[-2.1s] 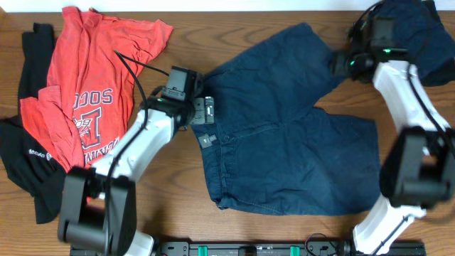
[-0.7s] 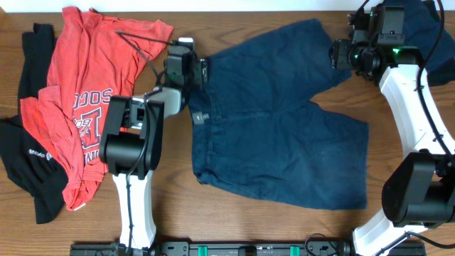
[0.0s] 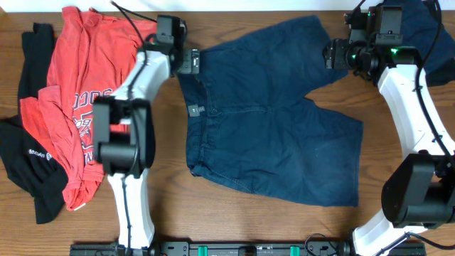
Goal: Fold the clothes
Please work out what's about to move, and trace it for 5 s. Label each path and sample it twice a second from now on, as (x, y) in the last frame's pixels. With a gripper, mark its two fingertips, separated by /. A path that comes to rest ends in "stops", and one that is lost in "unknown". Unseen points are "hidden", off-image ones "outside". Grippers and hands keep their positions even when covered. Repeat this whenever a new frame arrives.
robot's left gripper: (161, 60)/(191, 62) (158, 95)/(194, 96) (179, 151)/(210, 151) (178, 166)/(208, 161) (184, 174)/(201, 171) (194, 169)/(195, 169) (190, 161)/(191, 161) (183, 158)/(184, 158) stops
robot's right gripper: (323, 52)/(348, 53) (318, 79)/(348, 80) (321, 114)/(345, 117) (318, 137)/(337, 140) (326, 137)/(343, 139) (339, 155)/(357, 159) (316, 187)/(331, 192) (312, 201)/(326, 207) (316, 202)/(329, 209) (308, 203)/(328, 216) (307, 206)/(313, 210)

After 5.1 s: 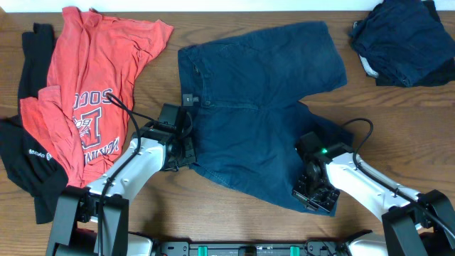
navy blue shorts: (266, 114) (266, 114) (266, 114) (265, 114) (264, 112) (260, 108) (255, 99) (250, 101) (256, 112) (254, 105) (248, 97)
robot's left gripper: (182, 158)/(183, 158) (182, 158)/(182, 158) (181, 158)/(182, 158) (181, 158)/(182, 157) (181, 157)/(182, 157) (181, 157)/(182, 157) (175, 152)/(176, 151) (176, 161)/(176, 161) (191, 173)/(192, 172) (178, 148)/(179, 148) (166, 128)/(167, 127)
robot's right gripper: (307, 207)/(307, 207) (321, 209)/(325, 212) (317, 201)/(336, 216) (316, 202)/(332, 215) (300, 194)/(313, 205) (304, 201)/(304, 201) (330, 129)/(330, 129) (347, 112)/(347, 112) (373, 110)/(373, 110) (340, 69)/(340, 69) (299, 41)/(299, 41)

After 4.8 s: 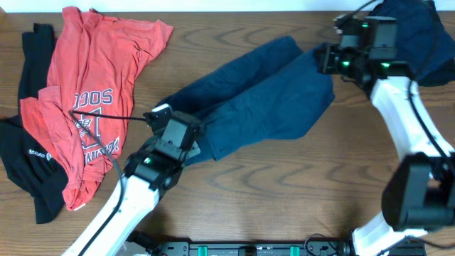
navy blue shorts: (253, 102) (241, 91) (232, 84) (229, 82) (227, 82) (228, 83) (247, 91) (261, 100) (263, 105) stops
robot's left gripper: (175, 136)/(176, 135) (152, 110)/(153, 110) (136, 84)/(147, 74) (128, 94)/(156, 78) (133, 113)/(166, 103) (138, 119)/(171, 111) (149, 123)/(181, 116) (176, 112)/(208, 118) (170, 88)/(201, 95) (182, 117)/(191, 119) (189, 112)/(191, 112)
robot's right gripper: (316, 51)/(316, 51) (287, 36)/(287, 36) (287, 43)/(288, 42) (272, 51)/(300, 47) (271, 76)/(295, 73) (293, 83)/(295, 83) (311, 94)/(311, 94) (324, 119)/(324, 119) (314, 99)/(342, 100) (318, 95)/(341, 98) (315, 88)/(335, 90)

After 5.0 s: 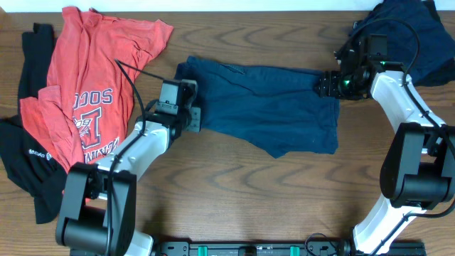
navy blue shorts: (265, 106) (265, 106) (263, 109) (259, 115) (256, 118) (255, 118) (255, 118) (255, 118) (255, 119) (253, 121) (238, 118)
robot's left gripper: (189, 112)/(191, 112) (189, 95)/(192, 96) (184, 118)/(187, 118) (185, 132)/(187, 132) (175, 125)/(177, 125) (167, 125)/(186, 124) (153, 122)/(174, 121) (155, 137)/(176, 135) (163, 129)/(182, 128) (176, 130)/(176, 130) (149, 115)/(149, 115)
robot's right gripper: (315, 88)/(335, 90) (315, 88)/(334, 90) (315, 87)/(334, 90) (315, 87)/(334, 89) (319, 82)/(319, 82) (313, 97)/(313, 97) (311, 104)/(311, 104) (311, 104)/(311, 104) (311, 104)/(311, 104) (311, 104)/(311, 104) (299, 111)/(299, 111)

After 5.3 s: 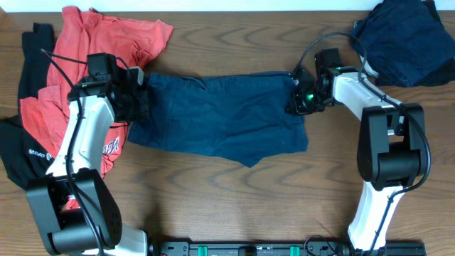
navy blue shorts: (224, 114) (240, 109) (252, 106) (258, 108) (264, 110) (259, 110) (247, 110) (235, 110) (220, 104) (213, 100) (209, 98)
robot's left gripper: (146, 110)/(147, 110) (190, 102)/(191, 102) (254, 88)/(254, 88) (269, 91)/(270, 91) (268, 92)/(268, 92) (272, 94)/(272, 94) (223, 100)/(223, 100) (174, 94)/(175, 94) (163, 90)/(164, 90) (157, 80)/(158, 80) (157, 81)/(158, 81)
robot's right gripper: (287, 110)/(287, 110) (286, 109)/(286, 109) (280, 107)/(280, 107) (277, 107)/(277, 107) (310, 80)/(310, 80) (329, 87)/(329, 87) (307, 99)/(307, 99) (290, 93)/(290, 93) (285, 94)/(285, 94) (274, 102)/(274, 102) (270, 99)/(270, 99)

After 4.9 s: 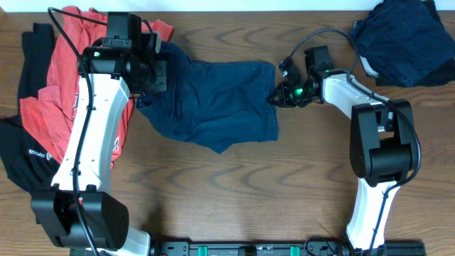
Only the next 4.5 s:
navy blue shorts: (209, 98) (209, 98) (209, 98) (224, 102) (233, 104) (239, 105) stops
robot's left gripper: (157, 81)/(158, 81) (157, 80)/(158, 80) (159, 80)/(160, 80) (210, 80)/(211, 80) (262, 97)/(263, 97) (244, 87)/(275, 91) (186, 83)/(221, 82) (173, 110)/(206, 110) (171, 108)/(204, 108) (155, 107)/(188, 102)
robot's right gripper: (269, 100)/(269, 100) (269, 97)/(269, 97) (269, 100)/(269, 100) (268, 100)/(268, 100) (267, 102)/(267, 102) (268, 101)/(268, 101) (284, 99)/(284, 99) (288, 92)/(309, 94) (268, 101)/(291, 99) (262, 111)/(283, 107)

